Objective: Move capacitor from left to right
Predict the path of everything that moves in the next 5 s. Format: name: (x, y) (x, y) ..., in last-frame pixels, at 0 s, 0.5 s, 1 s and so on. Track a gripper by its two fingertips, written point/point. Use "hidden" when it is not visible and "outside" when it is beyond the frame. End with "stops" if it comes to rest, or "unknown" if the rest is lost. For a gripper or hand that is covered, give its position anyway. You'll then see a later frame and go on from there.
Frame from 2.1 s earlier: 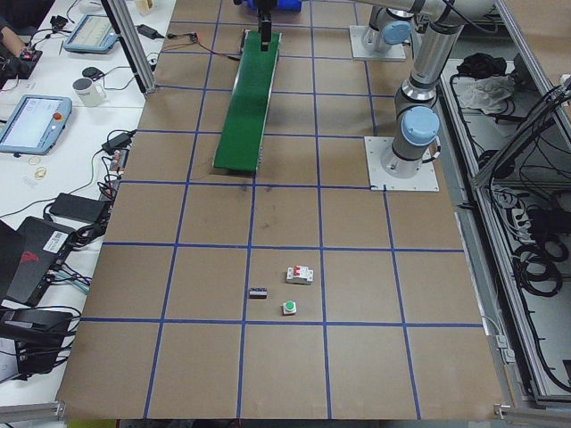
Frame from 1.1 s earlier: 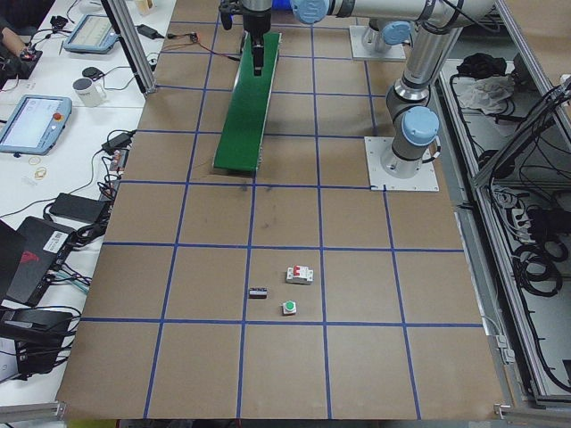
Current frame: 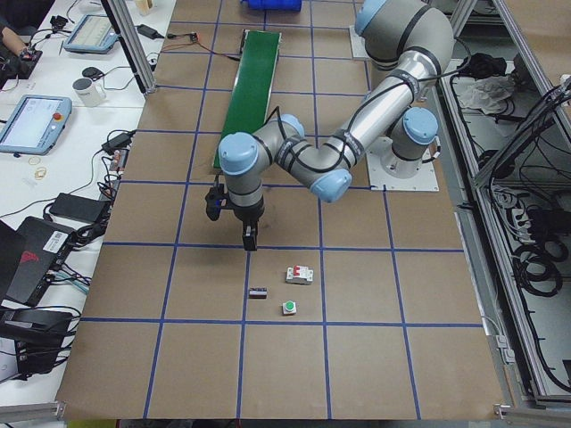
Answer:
small dark cylindrical capacitor: (258, 292) (258, 292) (258, 292) (258, 292) (258, 292) (257, 289) (246, 253) (236, 217) (230, 184) (231, 156) (233, 146)
robot's left gripper: (254, 250)/(255, 223) (259, 286)/(261, 258) (257, 295)/(260, 268) (257, 299)/(260, 272) (257, 300)/(260, 274) (260, 299)/(262, 280) (260, 294)/(262, 285) (243, 256)/(245, 246) (228, 178)/(230, 171) (234, 154)/(236, 147) (236, 154)/(238, 148)

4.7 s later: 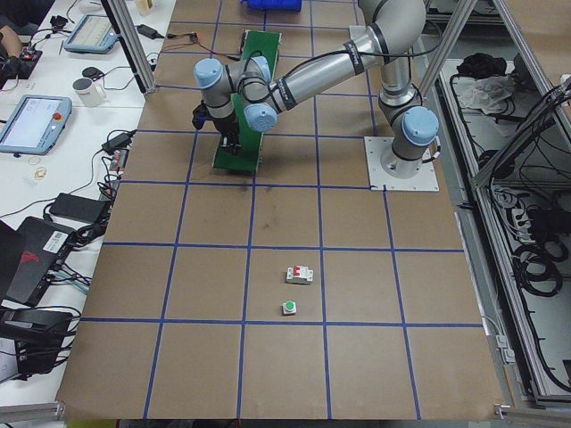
small dark cylindrical capacitor: (232, 147) (234, 145) (235, 143) (237, 140) (239, 133) (241, 126) (243, 118) (244, 110) (246, 103) (248, 96) (250, 89)
robot's left gripper: (236, 154)/(238, 147) (236, 153)/(238, 146) (238, 151)/(239, 144) (239, 149)/(240, 141) (235, 133)/(237, 114) (250, 94)/(252, 77) (259, 70)/(261, 52) (260, 61)/(263, 43) (262, 57)/(264, 38) (258, 59)/(262, 41) (257, 61)/(261, 44)
robot's right gripper: outside outside outside outside outside (266, 16)/(267, 3) (264, 37)/(265, 26) (262, 43)/(263, 36) stops

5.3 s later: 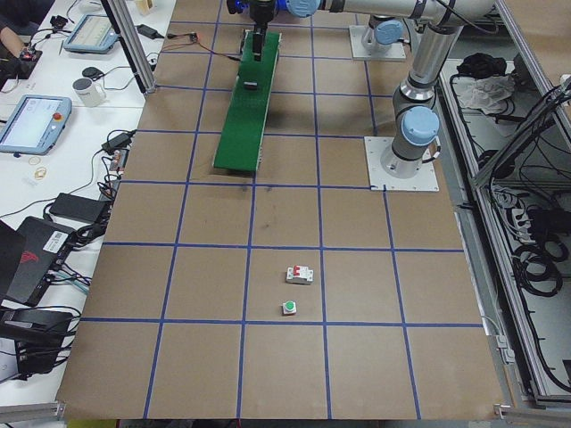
small dark cylindrical capacitor: (251, 85) (252, 78) (254, 71) (255, 65) (255, 62) hidden hidden hidden hidden hidden hidden
robot's right gripper: (262, 46)/(263, 39) (262, 47)/(263, 40) (262, 48)/(263, 42) (262, 48)/(263, 42) (261, 48)/(263, 41) (260, 47)/(262, 40) (260, 47)/(263, 41) (261, 46)/(262, 42) (249, 23)/(249, 19) outside outside

